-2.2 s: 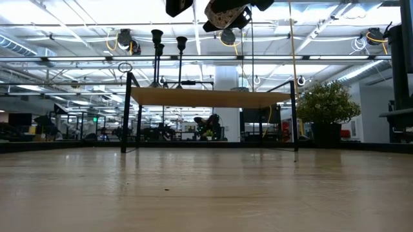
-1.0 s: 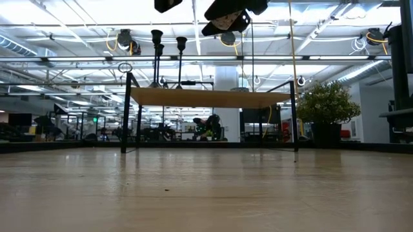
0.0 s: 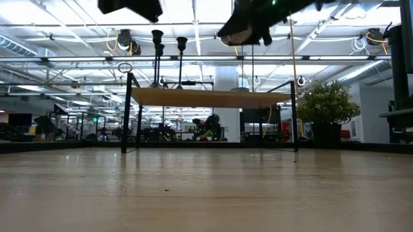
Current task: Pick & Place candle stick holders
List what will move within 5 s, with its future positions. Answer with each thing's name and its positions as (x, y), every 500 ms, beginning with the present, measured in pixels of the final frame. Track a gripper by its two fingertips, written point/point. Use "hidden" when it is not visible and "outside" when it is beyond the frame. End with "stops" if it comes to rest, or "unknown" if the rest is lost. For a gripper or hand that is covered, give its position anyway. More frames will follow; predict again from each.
speckled patterned candle holder: (239, 32) (237, 58) (241, 69) (243, 80) (245, 86) stops
robot's left gripper: (158, 21)/(161, 14) (150, 40)/(153, 34) (157, 34)/(160, 27) (159, 32)/(162, 25) (158, 32)/(162, 25) (158, 32)/(162, 25) (161, 32)/(164, 25) (167, 53)/(171, 47) (132, 20)/(134, 13) (106, 22)/(107, 15) (104, 22)/(104, 15)
robot's right gripper: (218, 34)/(227, 43) (217, 60)/(230, 67) (222, 75)/(237, 79) (224, 83)/(239, 86) (224, 86)/(237, 89) (219, 47)/(231, 54) outside/(284, 18) outside/(343, 23) outside outside outside

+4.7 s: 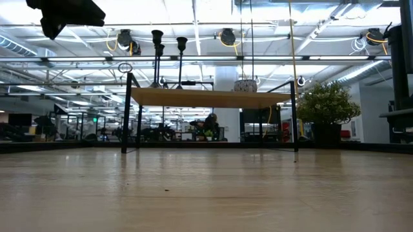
pink glass candle holder: hidden hidden hidden hidden hidden hidden (305, 27) (289, 48) (273, 68) (264, 82) (264, 87)
robot's left gripper: (105, 22)/(105, 15) (104, 21)/(105, 14) (104, 21)/(105, 14) (104, 21)/(105, 14) (104, 21)/(104, 14) (102, 20)/(101, 12) (101, 14)/(99, 6) (92, 7)/outside (84, 9)/outside (84, 10)/(77, 1) (84, 14)/(77, 4)
robot's right gripper: outside outside outside outside outside (412, 65)/(412, 65) (307, 42)/(307, 42) (280, 53)/(280, 53) (270, 75)/(270, 75) (267, 87)/(267, 87) (265, 88)/(266, 88)

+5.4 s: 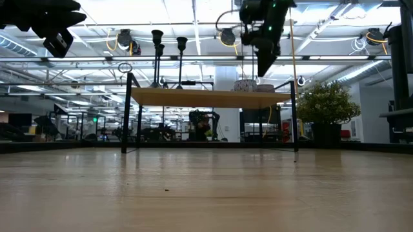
robot's left gripper: (83, 15)/(77, 5) (78, 10)/outside (86, 3)/outside (107, 8)/outside (85, 12)/(79, 4) (80, 12)/(73, 4) (77, 17)/(69, 10) (78, 36)/(70, 30) (79, 40)/(71, 35) (79, 38)/(71, 32) (79, 37)/(71, 30)
robot's right gripper: (260, 78)/(261, 78) (266, 19)/(266, 19) outside (294, 23)/(294, 23) (306, 34)/(306, 34) (315, 44)/(315, 44) (321, 57)/(321, 57) (320, 71)/(320, 71) (321, 83)/(321, 83) (319, 79)/(319, 79) (315, 53)/(315, 53)

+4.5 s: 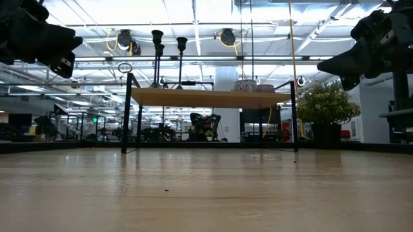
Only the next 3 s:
robot's right gripper: (319, 79)/(319, 79) (315, 53)/(315, 53) (315, 64)/(315, 64) stops

